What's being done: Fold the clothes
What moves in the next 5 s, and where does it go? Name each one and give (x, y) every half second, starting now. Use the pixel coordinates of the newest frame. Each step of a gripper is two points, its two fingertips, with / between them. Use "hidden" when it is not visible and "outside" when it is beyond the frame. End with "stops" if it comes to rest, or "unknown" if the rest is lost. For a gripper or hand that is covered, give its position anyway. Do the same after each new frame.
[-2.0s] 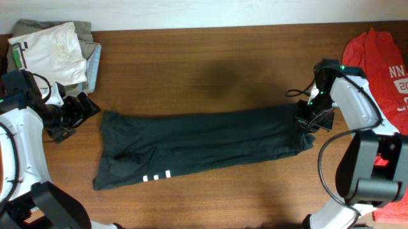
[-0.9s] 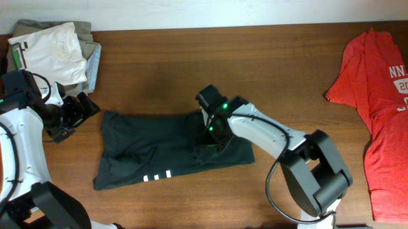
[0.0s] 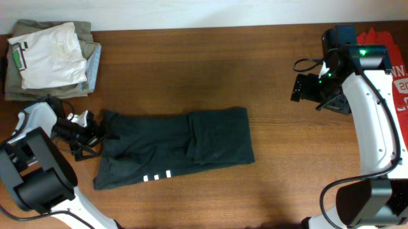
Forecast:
dark Nike T-shirt: (172, 145) (170, 143) (166, 135) (168, 136) (171, 137) (172, 137) (173, 135) (174, 133) (174, 133) (175, 133) (178, 134)
robot's left gripper: (100, 154)/(120, 137) (120, 145)/(121, 145) (147, 111)/(147, 111) (185, 124)/(200, 125) (138, 99)/(170, 97) (169, 118)/(187, 118) (204, 111)/(222, 112) (136, 122)/(165, 117) (178, 142)/(184, 142) (176, 128)/(194, 131) (196, 135)/(211, 136)
robot's right gripper: (297, 99)/(331, 109) (296, 100)/(331, 109) (271, 122)/(299, 133) (269, 122)/(297, 133) (269, 122)/(296, 133) (269, 121)/(296, 132) (269, 122)/(296, 133) (269, 122)/(296, 133) (269, 122)/(296, 133) (269, 120)/(296, 131) (292, 122)/(318, 137)

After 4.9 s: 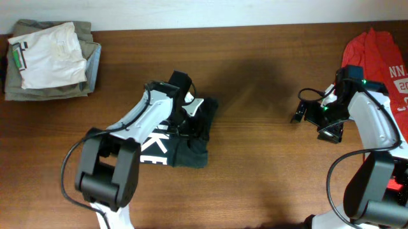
dark Nike T-shirt: (175, 133) (187, 135) (194, 135) (195, 136) (194, 136) (203, 134) (212, 132) (214, 133) (219, 136) (225, 139) (206, 129)
robot's left gripper: (192, 137)/(209, 138) (208, 137)/(222, 140) (206, 132)/(222, 139) (206, 130)/(231, 142) (179, 172)/(200, 179) (177, 173)/(201, 181) (142, 156)/(167, 150) (138, 155)/(162, 147) (137, 153)/(165, 144) (180, 133)/(200, 131) (193, 120)/(193, 120)
robot's right gripper: (292, 122)/(318, 137) (292, 122)/(318, 137) (292, 122)/(318, 137) (290, 119)/(315, 133) (229, 113)/(244, 119) (243, 118)/(243, 118) (256, 130)/(286, 136) (221, 160)/(235, 162) (247, 175)/(277, 180) (312, 116)/(339, 135) (312, 116)/(339, 135)

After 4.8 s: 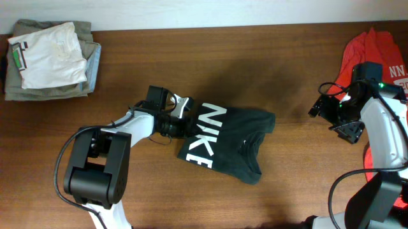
dark Nike T-shirt: (228, 141) (164, 105) (101, 70) (50, 47) (41, 57) (39, 59) stops
robot's left gripper: (201, 131)/(201, 131) (125, 63)/(126, 63) (41, 38)/(43, 38) (16, 53)/(17, 52) (20, 18)/(20, 18) (11, 3)/outside (45, 60)/(84, 59) (47, 62)/(86, 61) (47, 63)/(86, 61) (69, 90)/(107, 85) (114, 137)/(148, 144)
robot's right gripper: (312, 116)/(339, 135) (312, 116)/(339, 135) (312, 116)/(339, 135) (312, 116)/(339, 135) (312, 116)/(339, 135) (312, 116)/(339, 135) (317, 119)/(349, 132) (308, 138)/(343, 144) (284, 138)/(314, 138) stops

